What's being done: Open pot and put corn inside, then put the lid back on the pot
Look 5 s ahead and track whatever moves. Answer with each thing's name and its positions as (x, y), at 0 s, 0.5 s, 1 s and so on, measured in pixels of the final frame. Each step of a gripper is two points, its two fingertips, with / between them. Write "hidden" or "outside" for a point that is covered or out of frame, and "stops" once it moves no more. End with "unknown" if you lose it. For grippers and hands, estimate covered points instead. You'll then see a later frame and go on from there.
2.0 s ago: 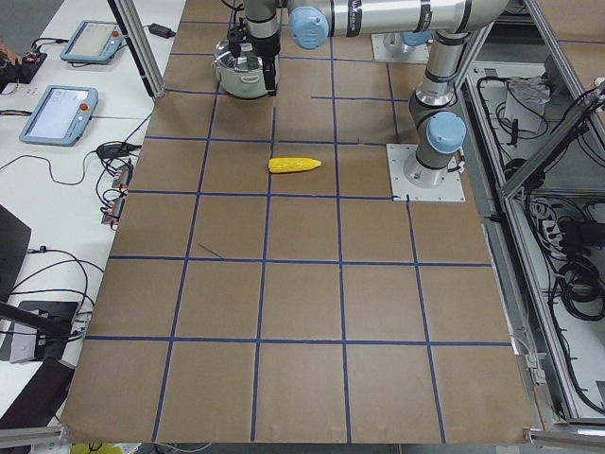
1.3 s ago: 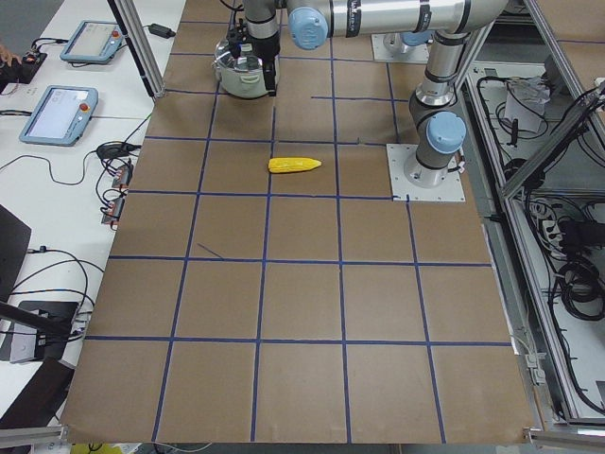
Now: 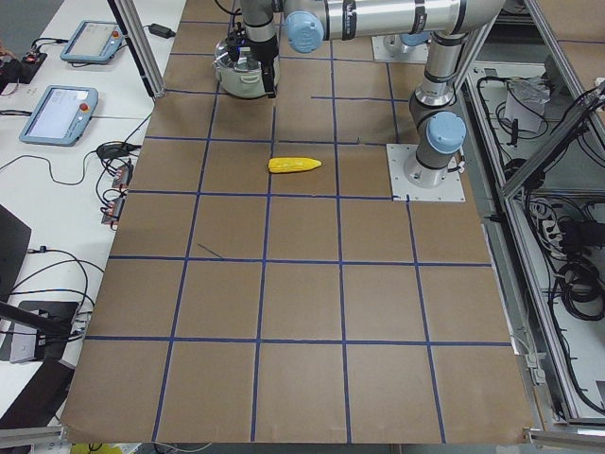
yellow corn cob: (293, 165) (293, 165) (293, 165) (293, 165) (293, 165) (293, 165) (293, 165) (293, 165) (293, 165) (293, 165) (292, 152)
robot's left gripper: (273, 98)/(272, 77) (273, 98)/(273, 77) (276, 101)/(276, 80) (282, 124)/(284, 104) (287, 147)/(290, 128) (290, 161)/(292, 140) (288, 165)/(288, 145) (288, 168)/(286, 148) (287, 171)/(284, 152) (284, 174)/(281, 156) (284, 169)/(282, 161)
robot's right gripper: outside outside (260, 13)/(262, 1) (247, 31)/(250, 19) (244, 42)/(246, 30) (245, 46)/(247, 34) (246, 47)/(247, 36) (248, 49)/(249, 38) (248, 47)/(248, 40) (247, 45)/(248, 37) (245, 19)/(245, 12)

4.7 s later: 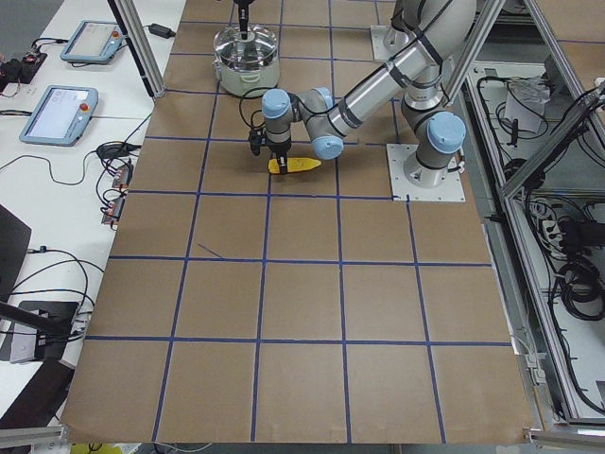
yellow corn cob: (293, 165) (292, 144) (291, 123) (283, 93) (272, 61) (264, 42) (259, 42) (257, 44) (251, 56) (247, 63) (246, 62)
robot's left gripper: (284, 173)/(282, 157) (282, 166)/(281, 158) (282, 137)/(281, 131) (271, 82)/(270, 76) (262, 55)/(260, 49) (256, 45)/(254, 40) (251, 47)/(248, 42) (251, 52)/(248, 47) (253, 57)/(246, 47) (252, 54)/(243, 35) (250, 63)/(250, 44)
robot's right gripper: (247, 39)/(247, 32) (247, 1)/outside outside outside outside outside outside outside outside outside outside

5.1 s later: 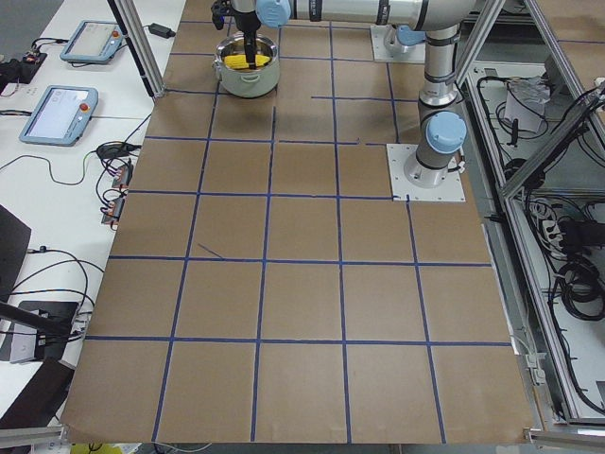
glass pot lid: hidden (251, 4) (250, 18) (248, 32) (248, 40) (247, 45) (247, 49) stops
robot's left gripper: (254, 70)/(255, 50) (275, 85)/(273, 65) (279, 95)/(277, 76) (283, 95)/(281, 76) (284, 98)/(282, 79) (287, 99)/(284, 80) (285, 100)/(282, 81) stops
robot's right gripper: outside outside (253, 13)/(254, 6) (251, 28)/(251, 21) (252, 37)/(252, 30) (252, 42)/(252, 35) (251, 47)/(252, 40) (251, 48)/(251, 41) (251, 48)/(251, 41) (250, 47)/(250, 40) (247, 43)/(247, 37)

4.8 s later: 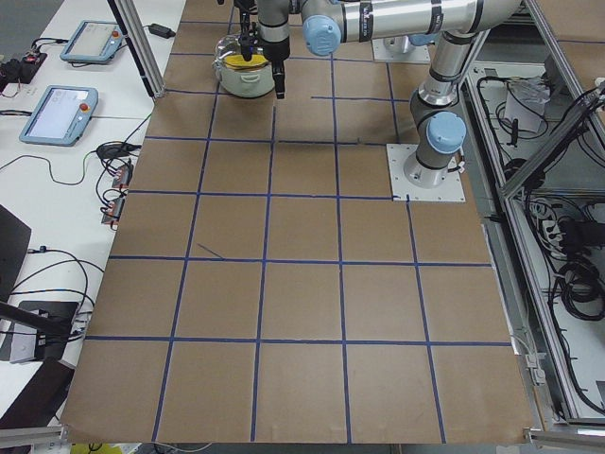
robot's right gripper: (248, 44)/(248, 37) (246, 44)/(247, 37) (246, 44)/(246, 37) (246, 44)/(246, 37) (246, 44)/(246, 37) (246, 44)/(246, 34) (238, 23)/(239, 11) outside outside outside outside

